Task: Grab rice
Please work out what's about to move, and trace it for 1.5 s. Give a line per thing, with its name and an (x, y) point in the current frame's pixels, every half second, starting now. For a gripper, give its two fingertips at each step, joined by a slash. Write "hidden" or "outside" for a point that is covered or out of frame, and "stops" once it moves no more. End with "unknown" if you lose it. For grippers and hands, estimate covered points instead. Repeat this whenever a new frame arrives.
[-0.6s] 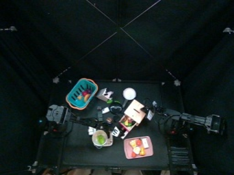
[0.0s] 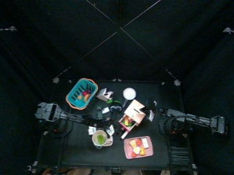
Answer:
left gripper: (117, 134)/(120, 130) (111, 128)/(112, 124) (110, 129)/(110, 128) (108, 129)/(109, 128)
right gripper: (140, 110)/(140, 108) (132, 123)/(132, 122) (125, 134)/(124, 132) (121, 134)/(120, 133)

